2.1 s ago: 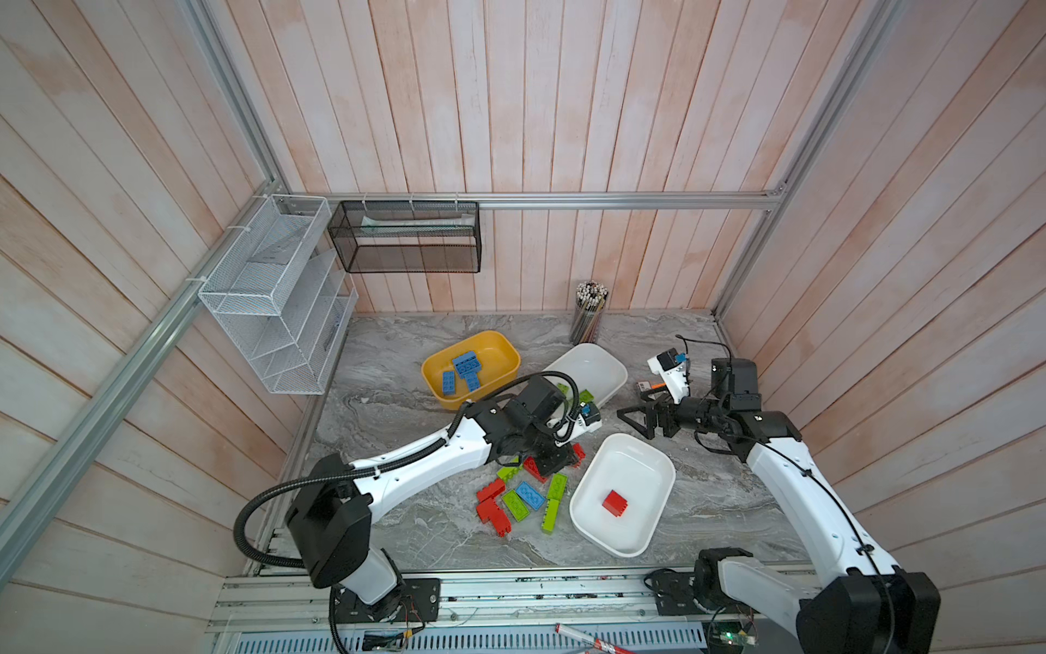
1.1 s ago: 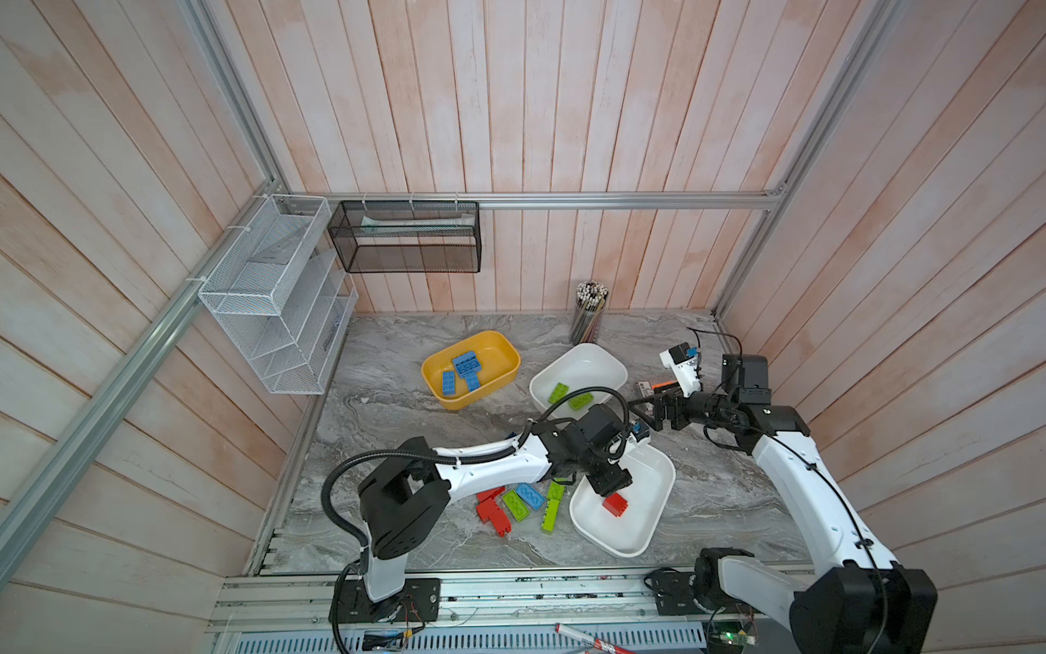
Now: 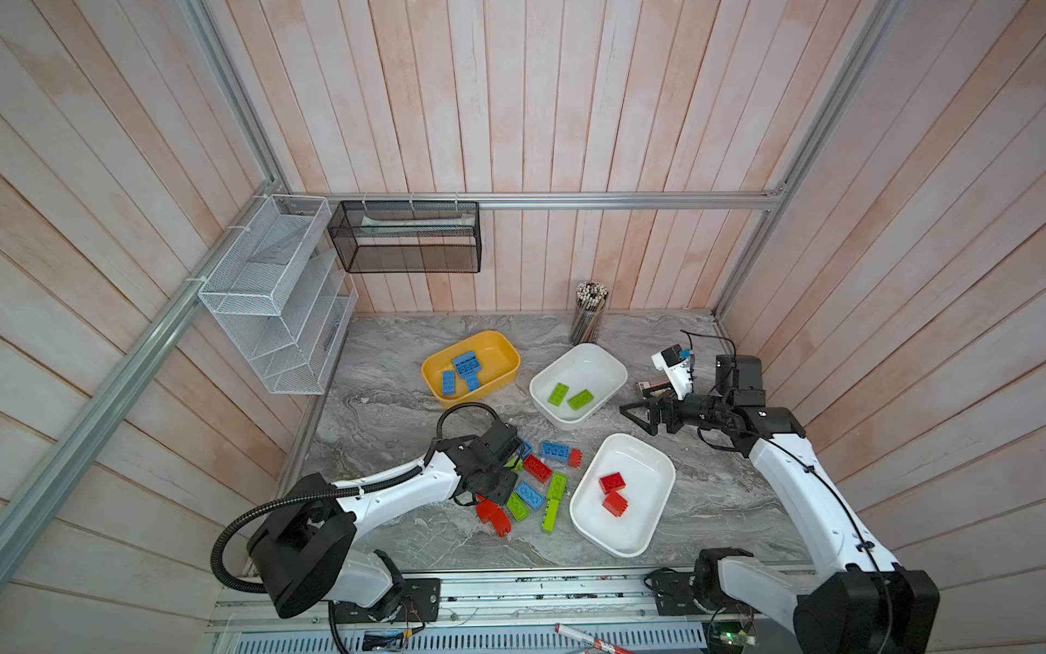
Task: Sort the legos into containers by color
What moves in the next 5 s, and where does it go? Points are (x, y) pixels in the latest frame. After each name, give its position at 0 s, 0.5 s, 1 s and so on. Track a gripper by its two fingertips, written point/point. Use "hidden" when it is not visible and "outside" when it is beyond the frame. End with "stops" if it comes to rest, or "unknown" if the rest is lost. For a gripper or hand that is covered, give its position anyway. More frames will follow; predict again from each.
robot's left gripper: (486, 477)/(509, 488) (487, 482)/(505, 489) (481, 489)/(499, 495) (477, 489)/(487, 492) (521, 454)/(530, 458) (598, 498)/(606, 505) (588, 489)/(610, 503) (506, 478)/(536, 487) (474, 505)/(503, 511) (464, 525)/(490, 531) (469, 513)/(495, 518)

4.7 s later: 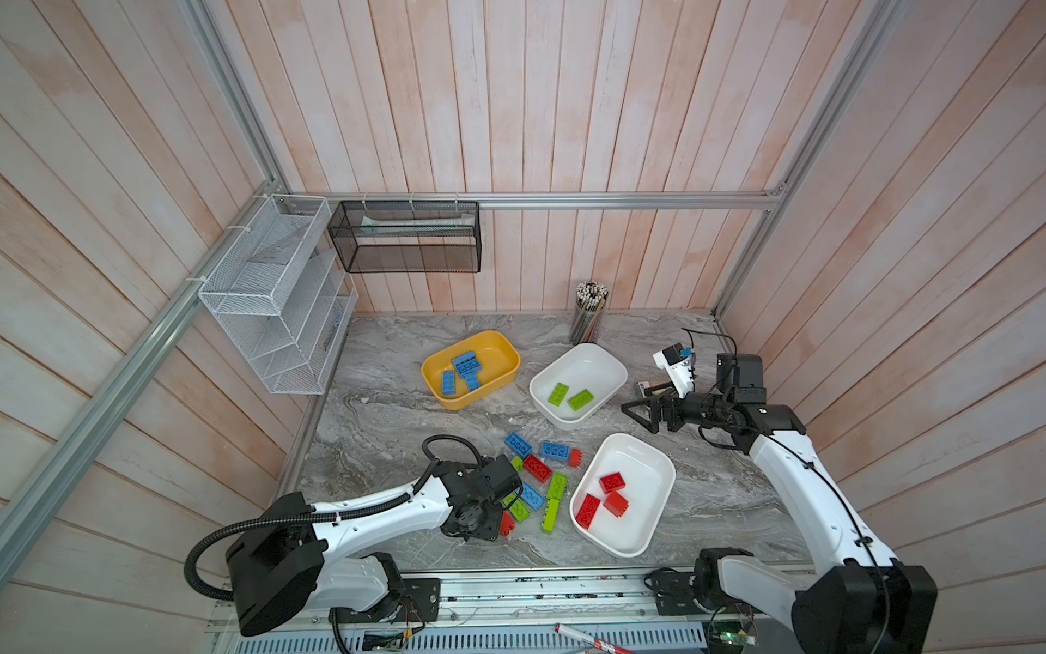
robot's left gripper: (466, 523)/(493, 528) (472, 511)/(495, 516) (478, 512)/(491, 516) (539, 462)/(553, 466) (601, 499)/(614, 507) (589, 489)/(615, 505) (509, 516)/(541, 518) (497, 516)/(526, 514) (497, 517)/(516, 517) (495, 513)/(509, 514) (583, 469)/(597, 474)

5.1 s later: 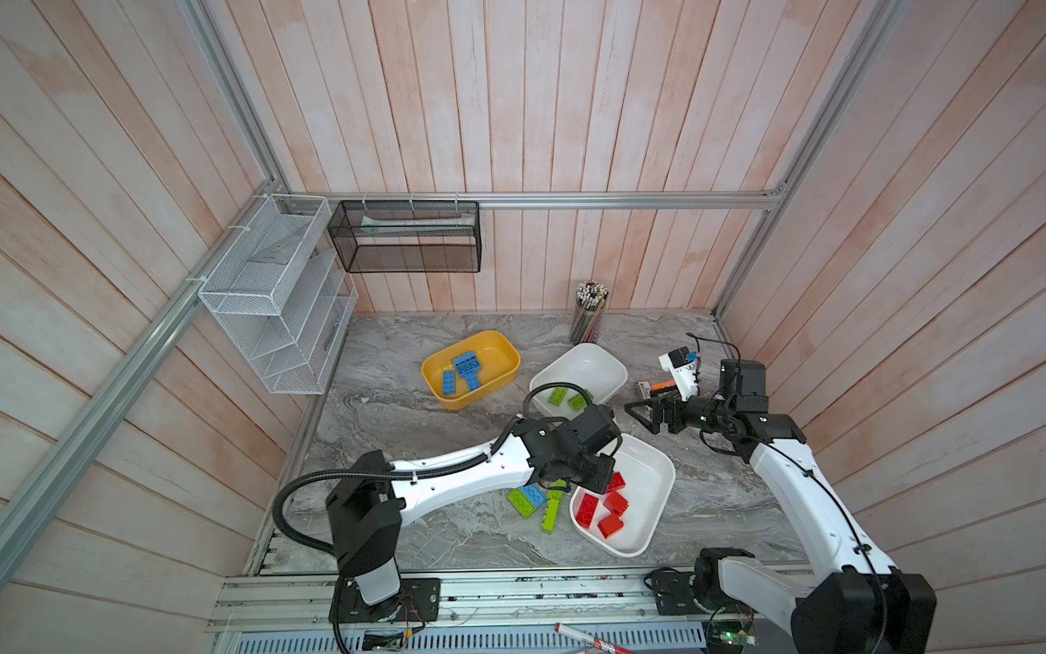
robot's left gripper: (597, 472)/(611, 478) (622, 475)/(642, 486) (595, 459)/(623, 476) (500, 454)/(527, 468) (499, 461)/(520, 474) (507, 468)/(514, 473) (548, 413)/(556, 418) (577, 385)/(585, 389) (569, 367)/(594, 377) (511, 384)/(544, 396) (472, 405)/(497, 412)
robot's right gripper: (626, 407)/(651, 395) (630, 403)/(657, 393) (628, 400)/(654, 390) (624, 405)/(647, 392) (613, 418)/(635, 404) (611, 421)/(632, 407) (612, 418)/(635, 404) (619, 409)/(644, 397) (621, 407)/(645, 395) (603, 414)/(625, 398) (571, 425)/(592, 408)

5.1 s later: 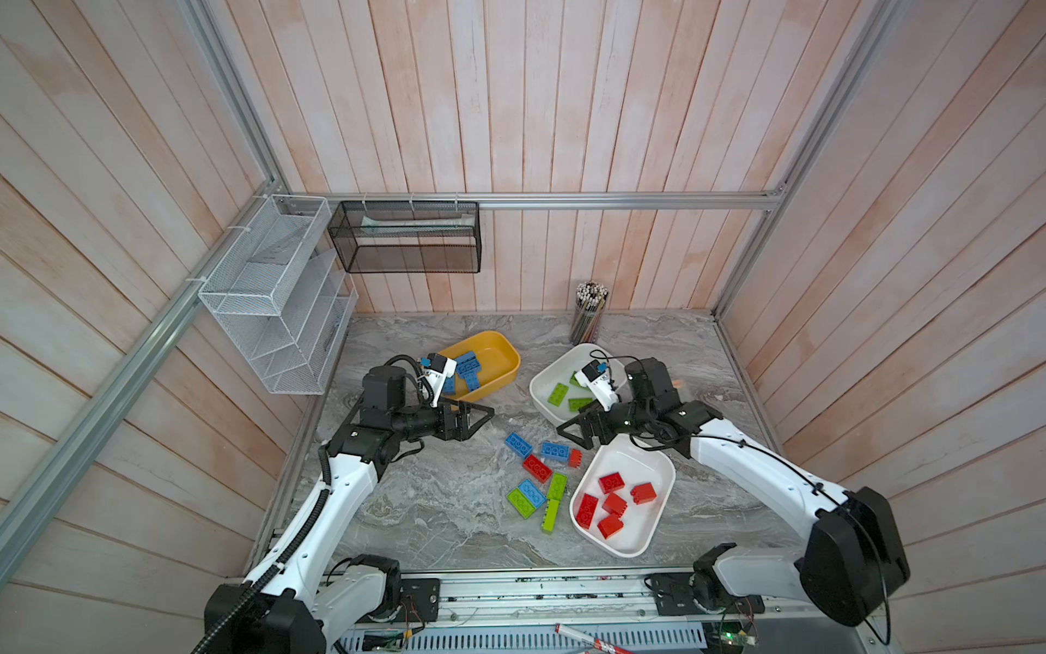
blue lego brick: (518, 443) hidden hidden hidden hidden hidden hidden (489, 366) stops
robot's left gripper: (467, 406)/(493, 412) (452, 413)/(478, 416) (450, 417)/(477, 418) (449, 421)/(475, 422) (444, 420)/(469, 419) (443, 421)/(467, 418) stops
robot's right gripper: (558, 430)/(579, 412) (503, 440)/(528, 424) (503, 447)/(524, 432) (512, 450)/(523, 442) (497, 408)/(506, 402) (470, 352)/(479, 346) (470, 360)/(488, 350) (506, 398)/(524, 383) (538, 483)/(555, 469) (532, 477)/(548, 464) (530, 471)/(539, 463)

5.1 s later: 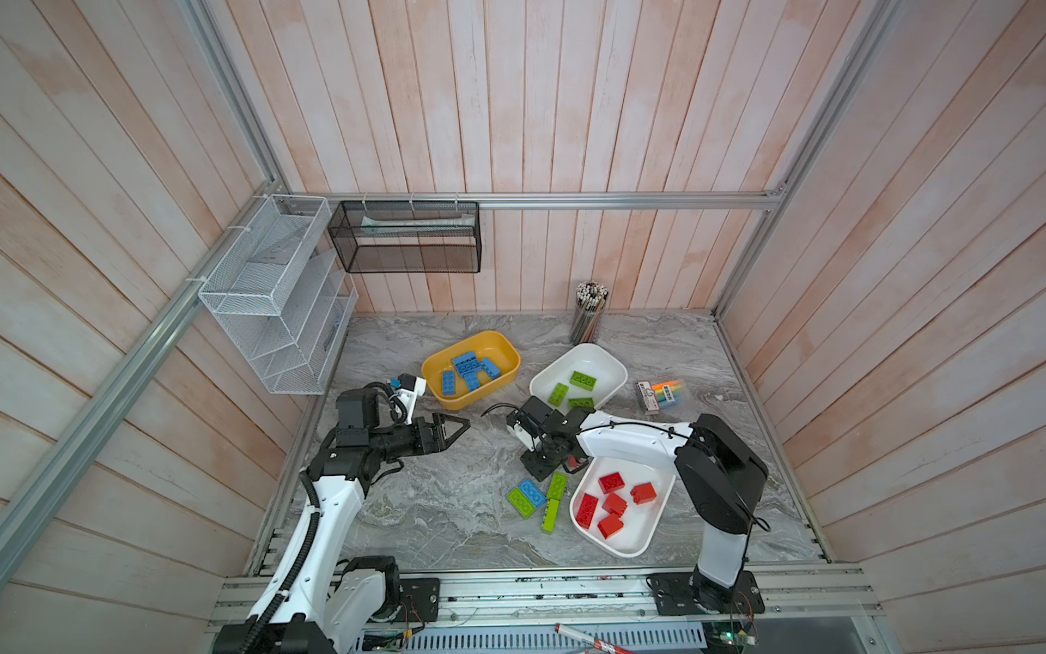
robot's right gripper: (530, 468)/(539, 460) (583, 450)/(595, 446) (624, 453)/(637, 453) (591, 445)/(615, 440) (533, 485)/(552, 471) (531, 494)/(547, 480) (527, 487)/(542, 472) (522, 475)/(540, 461) (522, 486)/(540, 473) (533, 482)/(541, 475) (507, 400)/(517, 395)

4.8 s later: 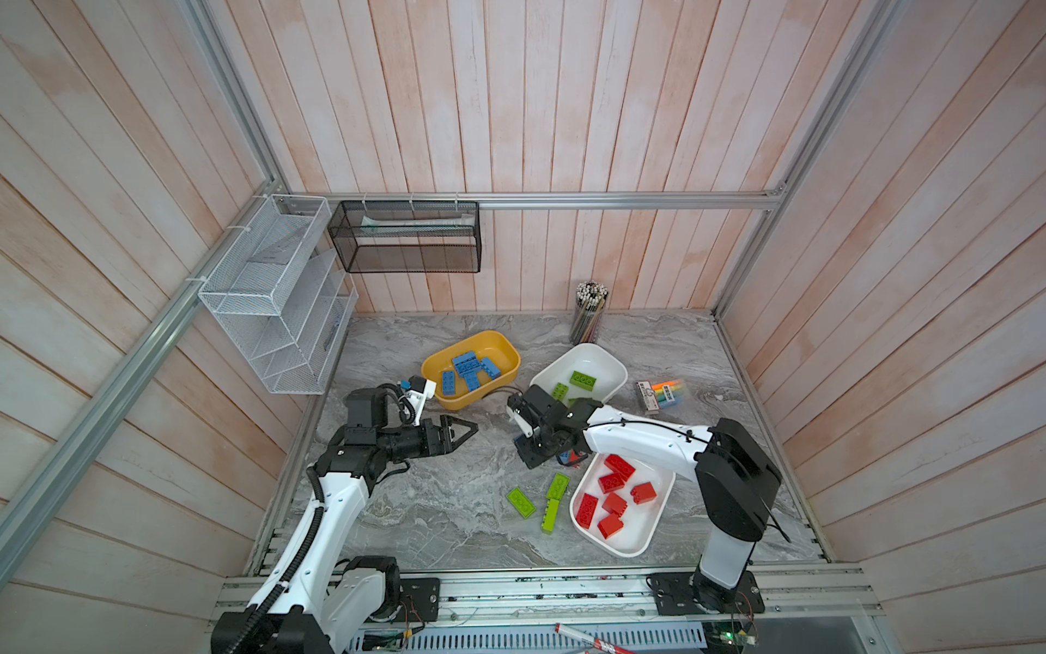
long blue lego brick: hidden (494, 352) (469, 376) (456, 384) stops
long green lego brick: (520, 502) (520, 502) (520, 502) (520, 502) (520, 502) (520, 502) hidden hidden (564, 373) hidden hidden
robot's left gripper: (454, 433)/(476, 428) (439, 421)/(464, 415) (435, 424)/(462, 417) (435, 425)/(462, 418) (436, 424)/(463, 417) (438, 422)/(463, 415) (438, 426)/(463, 418) (439, 426)/(464, 418) (444, 417)/(466, 409) (452, 410)/(471, 404) (452, 411)/(472, 404)
robot's right gripper: (521, 454)/(530, 448) (486, 360)/(494, 355) (466, 374)/(473, 368) (451, 388)/(463, 377) (502, 424)/(519, 409) (516, 511)/(536, 491) (513, 511)/(530, 494) (520, 506)/(529, 497) (545, 399)/(556, 394) (564, 387)/(572, 379) (574, 399)/(587, 383)

